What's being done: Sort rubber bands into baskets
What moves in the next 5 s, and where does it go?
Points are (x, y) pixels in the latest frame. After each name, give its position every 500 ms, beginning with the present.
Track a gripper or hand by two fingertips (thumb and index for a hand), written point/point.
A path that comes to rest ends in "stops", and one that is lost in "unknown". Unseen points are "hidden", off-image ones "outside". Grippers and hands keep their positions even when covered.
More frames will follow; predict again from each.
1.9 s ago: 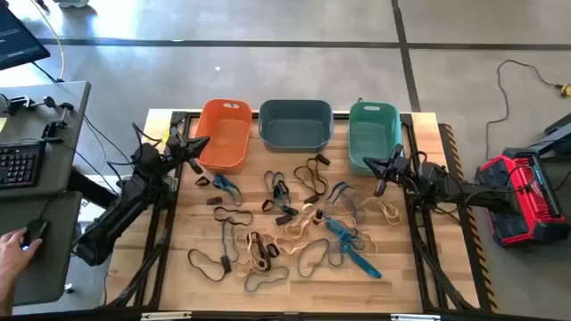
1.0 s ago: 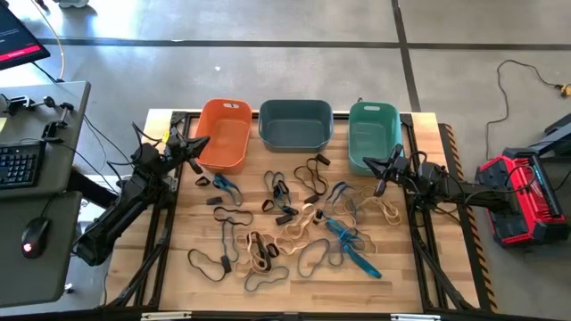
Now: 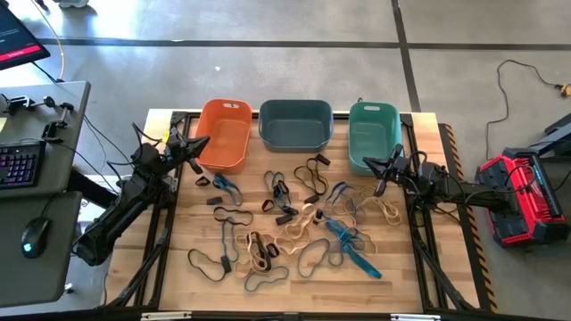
robot's left gripper: (210, 137)/(210, 137) (210, 137)/(210, 137) (206, 142)/(206, 142) (210, 150)/(210, 150) (222, 155)/(222, 155) (239, 169)/(239, 169) (240, 171)/(240, 172) (252, 173)/(252, 176) (259, 197)/(259, 197) (242, 212)/(242, 213) (243, 217)/(241, 223)

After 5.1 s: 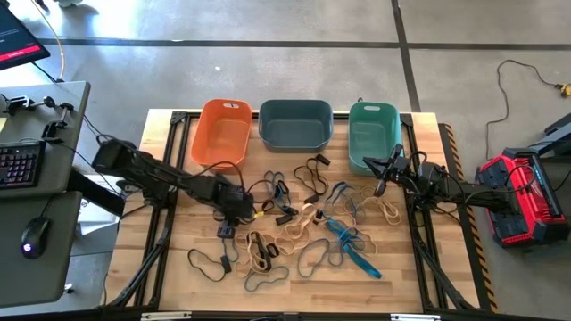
black rubber band: (233, 216) (233, 216) (233, 216) (233, 216) (233, 215) (255, 202) hidden hidden hidden (294, 135) (296, 134)
robot's left gripper: (242, 217)/(240, 223) (250, 221)/(250, 222) (248, 217)/(247, 221) (245, 216)/(243, 223) (242, 221)/(240, 226) (258, 209)/(258, 209) (283, 159)/(283, 159) (301, 128)/(301, 128) (301, 125)/(301, 125) (298, 132)/(298, 132) (301, 126)/(301, 132)

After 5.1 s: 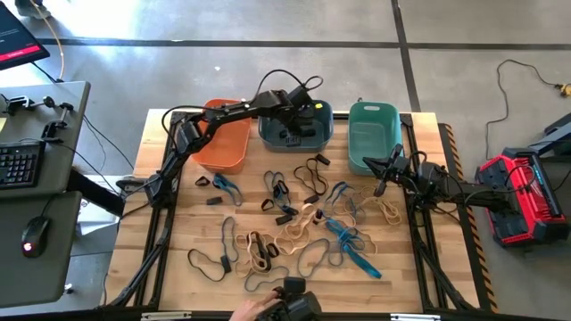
hand on the left: (279, 301)/(277, 292) (284, 309)/(285, 303) outside outside outside outside outside outside outside outside outside
robot's left gripper: (301, 125)/(301, 133) (311, 121)/(311, 122) (325, 129)/(325, 129) (317, 149)/(317, 149) (291, 182)/(291, 182) (277, 208)/(277, 208) (274, 215)/(274, 215) (273, 214)/(273, 214) (267, 209)/(267, 209) stops
robot's right gripper: (363, 159)/(363, 159) (363, 159)/(363, 159) (363, 159)/(363, 159) (363, 159)/(363, 159) (363, 159)/(363, 159) (364, 159)/(364, 159) (352, 169)/(352, 169) (327, 188)/(327, 185) (309, 206)/(310, 197) (306, 207)/(306, 199) (300, 202)/(300, 201)

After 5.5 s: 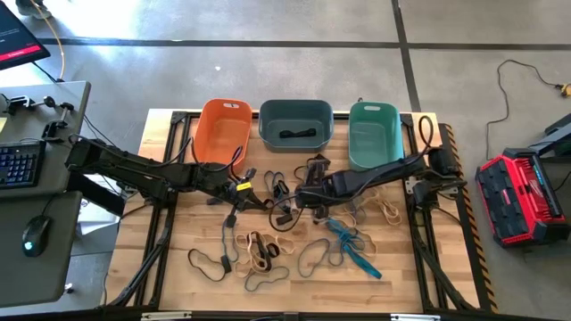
tan rubber band: (309, 209) hidden hidden (373, 143) (371, 141) stops
robot's left gripper: (267, 209)/(267, 209) (267, 209)/(267, 209) (267, 208)/(267, 208) (268, 207)/(268, 207) (268, 206)/(268, 206) (268, 206)/(268, 206) (268, 204)/(268, 204) (261, 204)/(261, 204) (249, 205)/(249, 206) (248, 204)/(248, 209) (241, 203)/(243, 209)
robot's right gripper: (312, 183)/(312, 183) (340, 149)/(340, 149) (374, 121)/(374, 121) (376, 130)/(376, 130) (370, 124)/(370, 124) (369, 131)/(373, 127) (364, 124)/(366, 123) (339, 140)/(339, 140) (320, 165)/(320, 165) (320, 180)/(320, 180) (320, 182)/(320, 182)

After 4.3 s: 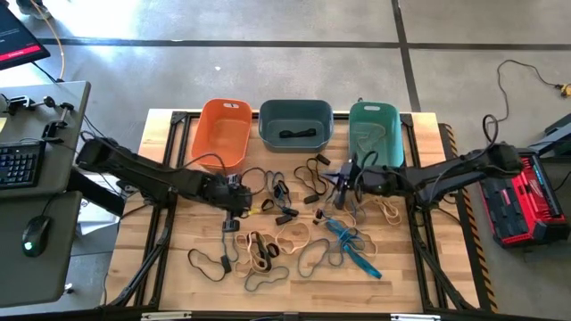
robot's left gripper: (248, 205)/(248, 210) (242, 205)/(243, 211) (241, 203)/(243, 208) (239, 202)/(241, 207) (239, 205)/(240, 210) (238, 199)/(239, 204) (239, 198)/(240, 204) (240, 209)/(240, 210) (250, 209)/(250, 209) (254, 180)/(254, 180) (240, 132)/(240, 132)

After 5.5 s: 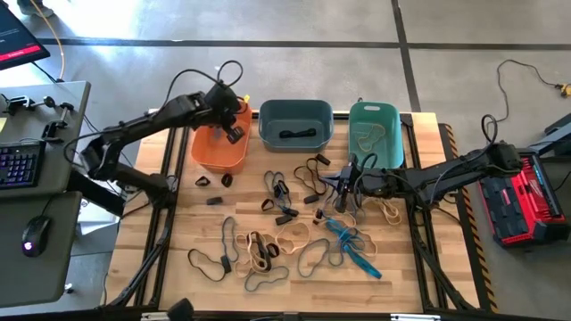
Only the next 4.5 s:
blue-gray rubber band: (221, 127) (225, 136) (229, 148) (230, 146) stops
robot's left gripper: (233, 118)/(233, 118) (226, 135)/(226, 135) (229, 140)/(229, 140) (231, 134)/(233, 137) (246, 127)/(248, 131) (275, 131)/(275, 131) (293, 144)/(293, 144) (296, 166)/(296, 166) (283, 172)/(283, 173) (265, 177)/(265, 177)
robot's right gripper: (320, 179)/(320, 179) (321, 179)/(321, 179) (321, 179)/(321, 179) (321, 179)/(321, 179) (324, 182)/(324, 182) (324, 184)/(324, 184) (321, 183)/(322, 180) (318, 190)/(320, 181) (309, 205)/(310, 197) (311, 203)/(310, 195)

